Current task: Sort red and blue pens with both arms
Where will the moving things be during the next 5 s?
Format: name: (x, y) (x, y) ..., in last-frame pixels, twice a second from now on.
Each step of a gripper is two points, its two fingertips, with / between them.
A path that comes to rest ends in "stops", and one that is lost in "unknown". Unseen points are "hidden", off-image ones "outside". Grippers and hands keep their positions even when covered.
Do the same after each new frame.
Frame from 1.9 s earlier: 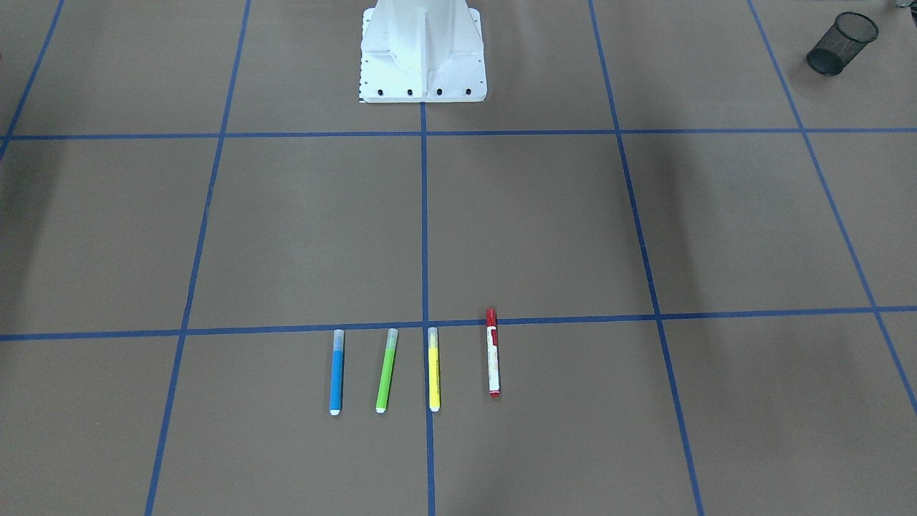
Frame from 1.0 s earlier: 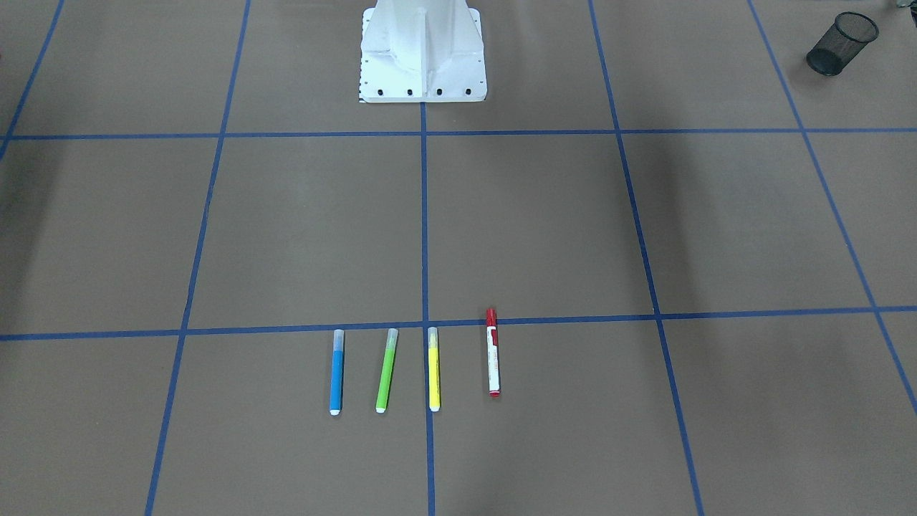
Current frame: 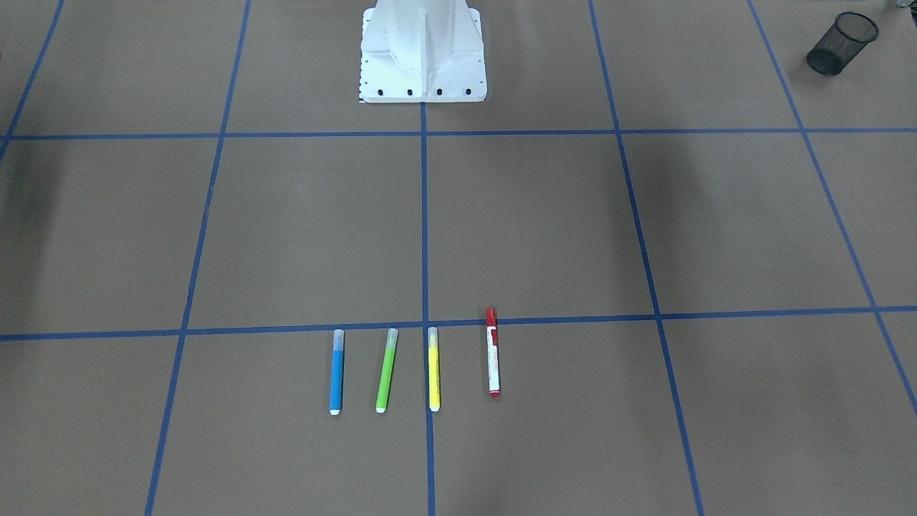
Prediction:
robot's left gripper: outside outside (881, 306)/(812, 292) (721, 344)/(656, 332) (614, 358)/(554, 345) (561, 349)/(504, 338) (539, 345)/(486, 335) (532, 345)/(479, 336) (527, 345)/(478, 336) (513, 337)/(471, 330) (502, 335)/(481, 333)
robot's right gripper: outside outside outside outside (32, 290)/outside (129, 299)/(67, 306) (196, 309)/(134, 314) (239, 319)/(177, 323) (258, 323)/(196, 327) (268, 322)/(206, 326) (267, 324)/(206, 329)

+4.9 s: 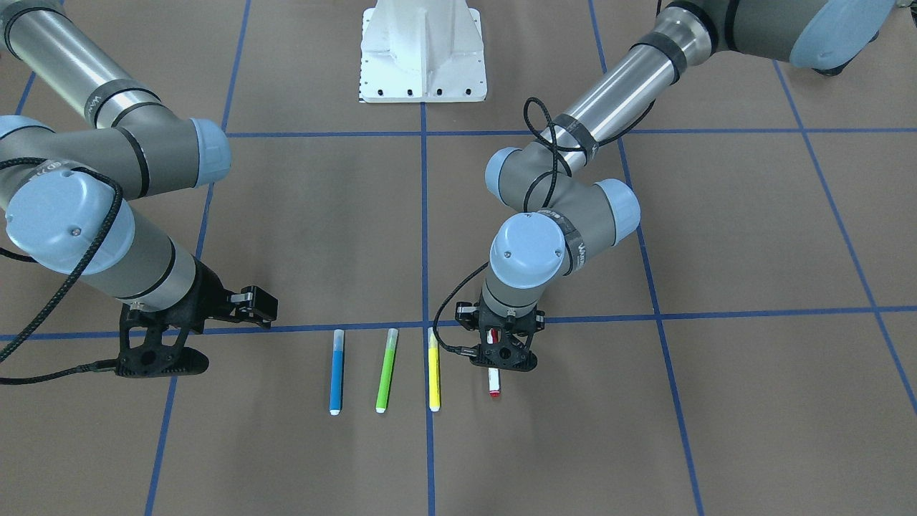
red and white marker: (493, 353) (497, 359) (528, 378) (560, 391) (586, 403) (588, 403) (591, 404) (592, 404) (593, 403) (595, 403) (617, 396)
blue marker: (337, 373) (337, 373) (337, 373) (337, 373) (337, 373) (337, 373) (337, 373) (337, 373) (337, 373) (337, 373) (312, 376)
robot's left gripper: (505, 335)/(479, 332) (498, 338)/(489, 338) (535, 359)/(525, 359) (573, 374)/(563, 374) (585, 379)/(574, 379) (586, 379)/(576, 379) (587, 379)/(577, 380) (591, 380)/(581, 381) (592, 379)/(582, 380) (593, 379)/(583, 379) (599, 378)/(589, 378)
robot's right gripper: (268, 324)/(206, 329) (267, 324)/(206, 329) (287, 322)/(228, 327) (343, 342)/(286, 342) (353, 345)/(304, 344) (344, 350)/(314, 350) (349, 353)/(317, 354) (355, 349)/(326, 350) (354, 349)/(325, 350) (344, 350)/(334, 350) (340, 350)/(330, 351)

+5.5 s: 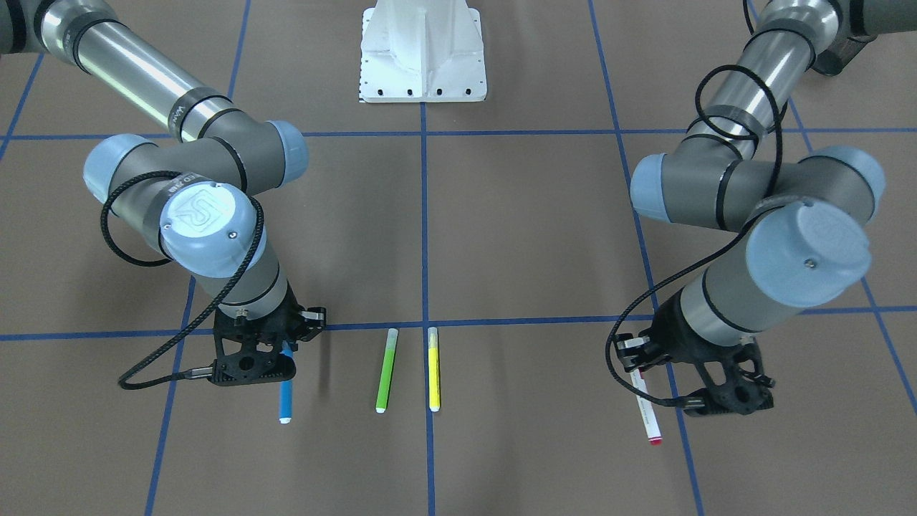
red and white marker: (640, 390) (748, 386) hidden hidden hidden hidden hidden hidden hidden hidden hidden
blue marker: (287, 378) (177, 382) hidden hidden hidden hidden hidden hidden hidden hidden hidden
robot's left gripper: (635, 365)/(625, 366) (740, 359)/(730, 359) (857, 331)/(844, 330) outside outside outside outside outside stops
robot's right gripper: (298, 347)/(287, 348) (188, 349)/(175, 351) (56, 332)/(41, 335) outside outside outside outside outside outside outside outside

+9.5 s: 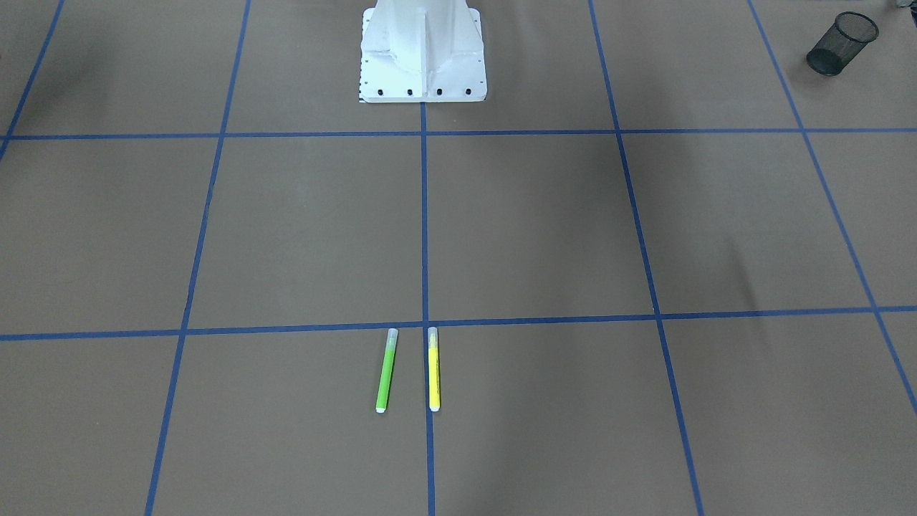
red and white marker: hidden hidden hidden hidden (907, 20) (889, 10) (874, 5) (863, 18) (852, 31) (845, 37) (842, 37)
robot's left gripper: outside outside outside outside (899, 0)/(895, 4) outside outside outside outside outside/(861, 4) (915, 9)/(899, 32)

